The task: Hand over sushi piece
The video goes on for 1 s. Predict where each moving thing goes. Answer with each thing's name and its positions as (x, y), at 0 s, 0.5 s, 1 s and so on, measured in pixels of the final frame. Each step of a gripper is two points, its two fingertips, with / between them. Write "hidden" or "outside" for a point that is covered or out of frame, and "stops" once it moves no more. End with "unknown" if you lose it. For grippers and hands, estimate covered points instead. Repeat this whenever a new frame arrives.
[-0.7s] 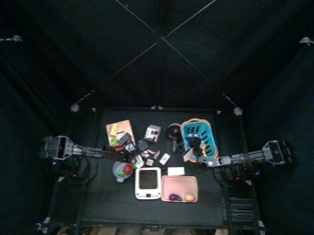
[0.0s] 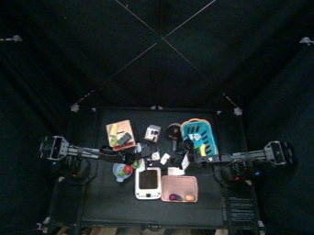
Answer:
right gripper: (171, 164)/(171, 156) (167, 162)/(165, 155) (164, 161)/(162, 155)

